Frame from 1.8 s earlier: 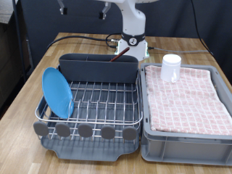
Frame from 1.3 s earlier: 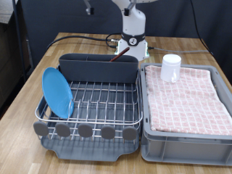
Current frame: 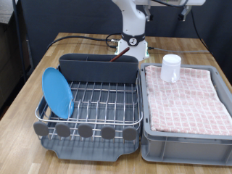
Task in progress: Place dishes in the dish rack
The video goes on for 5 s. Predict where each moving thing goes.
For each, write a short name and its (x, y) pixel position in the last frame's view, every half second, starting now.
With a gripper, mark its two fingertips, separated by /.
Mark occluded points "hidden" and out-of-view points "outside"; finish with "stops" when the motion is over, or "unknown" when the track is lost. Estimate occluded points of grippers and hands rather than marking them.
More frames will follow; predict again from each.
gripper: (151, 21)/(178, 21) (168, 19)/(193, 19) (171, 24)/(196, 23) (168, 38)/(192, 37) (170, 43)/(193, 41) (173, 53)/(197, 51) (174, 61)/(197, 60) (170, 65)/(193, 65) (165, 69)/(188, 68) (163, 73)/(185, 72) (162, 76)/(184, 75)

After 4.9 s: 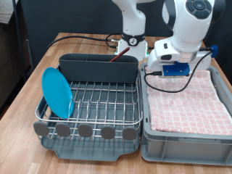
white mug: (171, 69) (171, 69) (171, 69) (170, 65) (169, 57) (166, 53) (162, 54) (156, 59) (150, 68) (149, 82) (146, 94)
gripper: (162, 75)/(184, 75) (167, 76)/(180, 76) (172, 77)/(174, 77) (173, 74)/(175, 74) (172, 65)/(174, 65) (169, 61)/(171, 61) (162, 61)/(164, 61) (159, 65)/(161, 65) (148, 76)/(150, 76) (146, 90)/(149, 90) (149, 101)/(152, 101)

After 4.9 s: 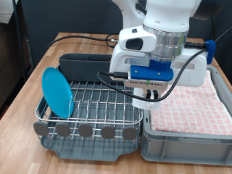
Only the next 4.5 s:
white mug: (147, 92) (143, 101) (139, 109) (134, 118) (132, 124) (130, 130) (130, 141) stops
gripper: (148, 99)/(152, 99) (148, 108)/(151, 108) (142, 117)/(145, 117) (136, 124)/(139, 125) (132, 134)/(135, 134) (131, 137)/(133, 136) (125, 138)/(142, 137) (120, 134)/(153, 132) (126, 118)/(161, 116) (134, 93)/(169, 92)

